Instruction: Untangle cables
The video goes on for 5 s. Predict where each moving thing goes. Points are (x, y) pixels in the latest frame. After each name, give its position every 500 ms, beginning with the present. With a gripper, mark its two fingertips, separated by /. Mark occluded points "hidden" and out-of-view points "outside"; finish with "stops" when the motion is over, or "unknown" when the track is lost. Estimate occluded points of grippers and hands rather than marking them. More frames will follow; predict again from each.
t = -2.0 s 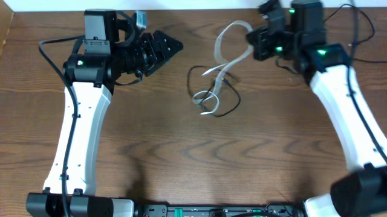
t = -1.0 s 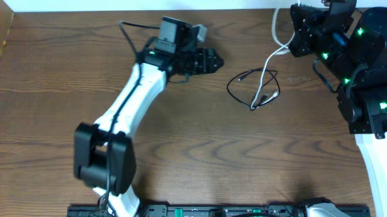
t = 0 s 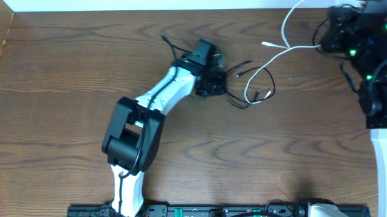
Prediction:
white cable: (278, 55) (305, 63) (332, 70) (355, 83) (357, 98) stops
black cable: (250, 86) (218, 90) (186, 94) (160, 97) (164, 97) (192, 106) (210, 113) (213, 115) (213, 116) (219, 116) (279, 97)
robot's left gripper: (222, 89)/(223, 89) (159, 68)/(160, 67) (150, 71)/(151, 71) (149, 71)/(151, 71) (169, 66)/(170, 66) (193, 89)/(211, 93) (136, 94)/(156, 90) (129, 92)/(148, 86) stops
robot's right gripper: (336, 9)/(336, 9) outside outside outside (374, 17)/outside (326, 19)/(347, 27) (253, 55)/(278, 58) (216, 96)/(232, 89) (216, 107)/(227, 101) (227, 107)/(232, 104) (288, 84)/(288, 84)

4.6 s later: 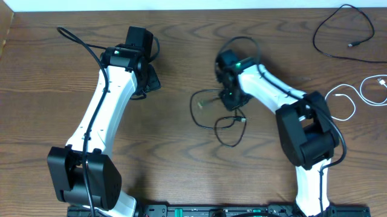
black cable: (221, 116) (294, 92) (335, 93) (343, 100) stops
robot's left gripper: (130, 92)/(150, 85) (131, 90)/(150, 84) (136, 87)/(154, 79) (137, 82)/(164, 71) (137, 82)/(164, 71) (137, 82)/(164, 71) (137, 82)/(164, 71) (137, 82)/(164, 71) (137, 82)/(164, 71) (133, 83)/(161, 71) (116, 65)/(148, 55)
robot's right gripper: (235, 105)/(235, 105) (316, 75)/(316, 75) outside (352, 56)/(371, 62) (285, 62)/(317, 59) (288, 57)/(322, 53) (294, 91)/(334, 80) (282, 120)/(319, 110) (276, 127)/(309, 117) stops

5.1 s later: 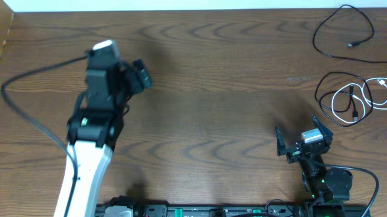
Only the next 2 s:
robot's left gripper: (108, 75)/(139, 64) (95, 107)/(127, 100) (104, 125)/(135, 121) stops

